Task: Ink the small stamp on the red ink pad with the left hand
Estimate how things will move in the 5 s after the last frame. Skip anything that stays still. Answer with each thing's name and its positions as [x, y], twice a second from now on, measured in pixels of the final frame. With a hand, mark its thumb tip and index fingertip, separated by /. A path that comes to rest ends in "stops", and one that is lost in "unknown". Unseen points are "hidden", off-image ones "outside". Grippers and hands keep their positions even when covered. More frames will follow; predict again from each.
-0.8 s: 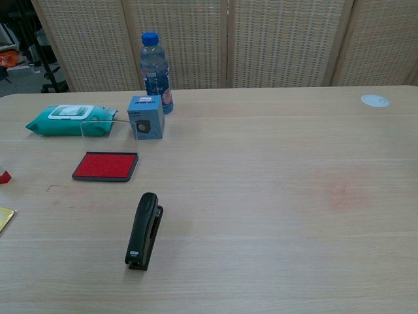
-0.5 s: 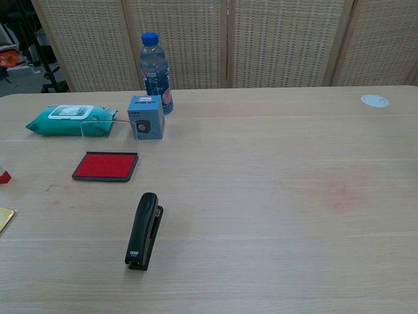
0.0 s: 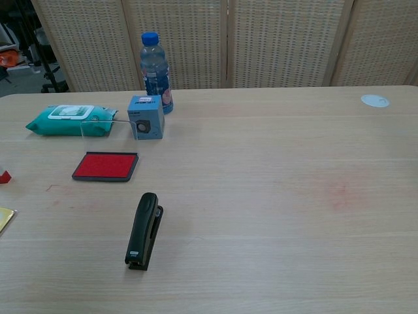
small white stamp with red base: [1, 173] [1, 173] [1, 173] [1, 173] [1, 173] [1, 173] [2, 166] [39, 141] [67, 140] [86, 149] [94, 154]
left robot hand: outside outside outside outside outside outside outside [41, 128]/[46, 119] [59, 134]/[64, 127] [79, 143]/[84, 136] [89, 149]/[93, 141]

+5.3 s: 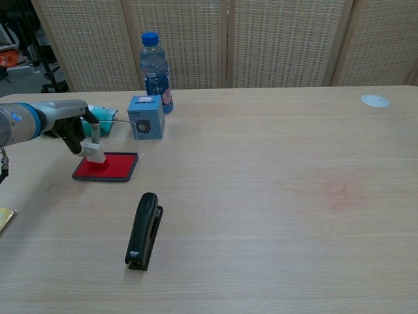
small white stamp with red base: [96, 156] [96, 156] [96, 156] [96, 156] [95, 156] [80, 143] [37, 142] [14, 154] [12, 165] [29, 162] [30, 162]
left robot hand: [92, 152]/[95, 144] [92, 153]/[96, 144] [92, 154]/[96, 145] [92, 154]/[96, 144] [90, 153]/[95, 143] [74, 140]/[79, 129] [31, 140]/[36, 129] [8, 152]/[13, 141] [7, 163]/[11, 153] [7, 165]/[18, 148] [7, 154]/[21, 146]

